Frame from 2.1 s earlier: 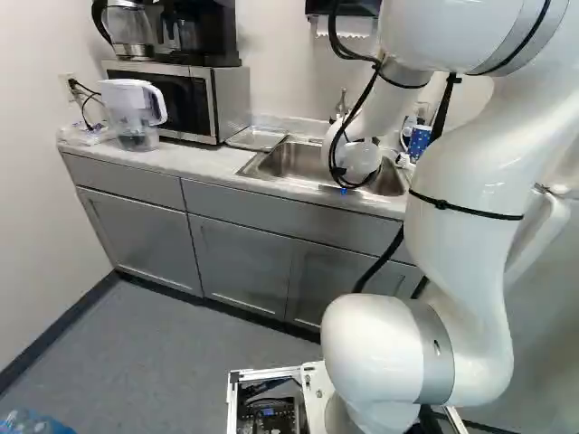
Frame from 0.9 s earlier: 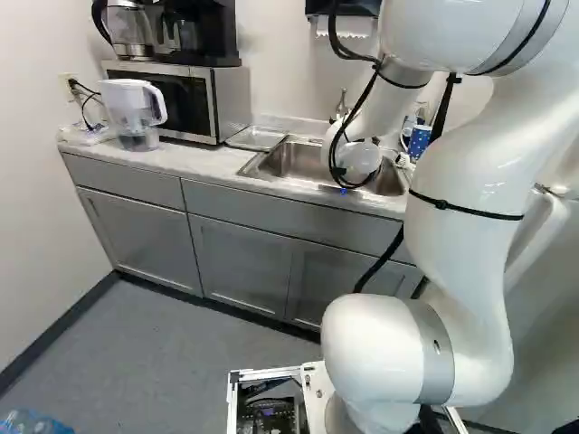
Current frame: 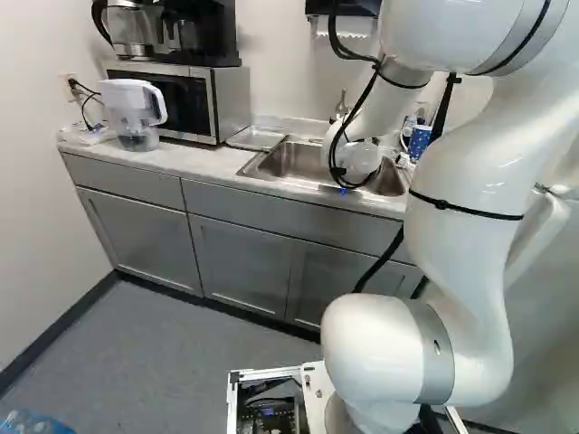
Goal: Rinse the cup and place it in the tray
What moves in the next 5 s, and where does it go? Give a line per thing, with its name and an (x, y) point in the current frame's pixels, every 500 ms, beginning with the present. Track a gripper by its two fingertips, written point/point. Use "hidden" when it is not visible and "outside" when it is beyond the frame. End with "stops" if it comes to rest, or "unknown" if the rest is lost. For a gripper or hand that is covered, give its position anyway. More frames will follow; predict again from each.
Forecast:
robot gripper: (332, 149)/(353, 152) (332, 149)/(353, 152) (332, 149)/(353, 152) (327, 149)/(348, 152) (319, 148)/(340, 151) (309, 145)/(330, 148) (299, 137)/(320, 140) (290, 130)/(311, 132) (281, 123)/(302, 125) (280, 120)/(300, 126) (281, 117)/(299, 129)

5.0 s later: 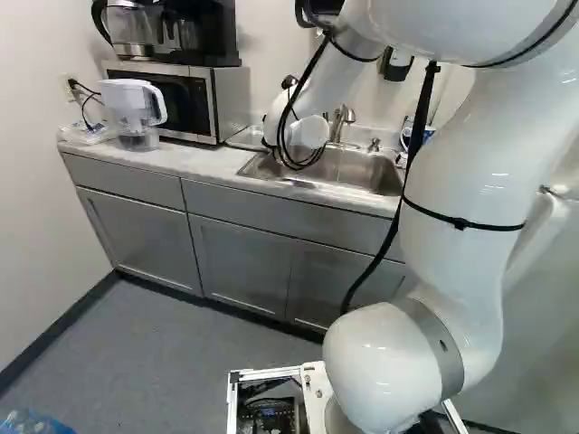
robot gripper: (281, 118)/(299, 128) (285, 114)/(296, 132) (288, 113)/(293, 133) (291, 113)/(290, 133) (293, 113)/(287, 133) (296, 114)/(285, 132) (298, 116)/(283, 130) (299, 117)/(282, 129) (297, 116)/(283, 130) (295, 113)/(286, 132) (292, 112)/(289, 134)

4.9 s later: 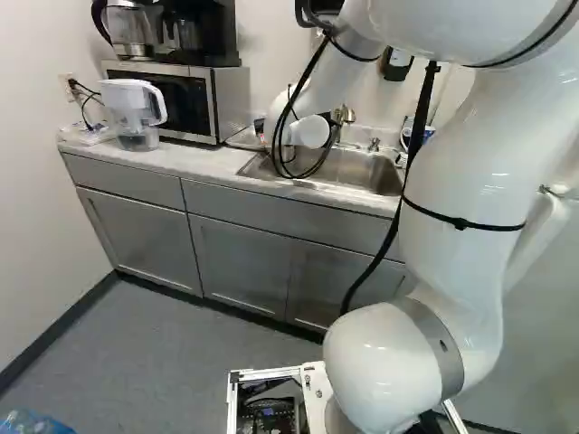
robot gripper: (292, 112)/(289, 134) (289, 112)/(291, 134) (286, 113)/(295, 133) (283, 116)/(297, 130) (280, 118)/(299, 128) (280, 121)/(300, 125) (278, 122)/(299, 124) (271, 119)/(291, 121) (264, 116)/(284, 118) (260, 119)/(280, 121) (256, 122)/(276, 124)

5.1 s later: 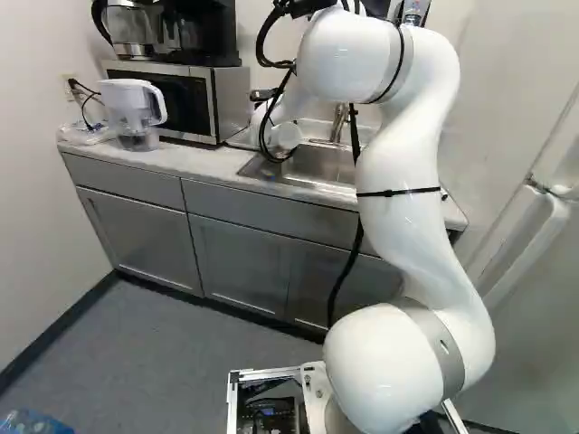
robot gripper: (255, 123)/(275, 125) (254, 123)/(277, 125) (253, 123)/(280, 125) (252, 118)/(280, 119) (252, 110)/(280, 112) (253, 103)/(281, 104) (256, 95)/(284, 97) (259, 88)/(287, 90) (268, 81)/(296, 83) (280, 75)/(308, 76) (287, 71)/(315, 73)

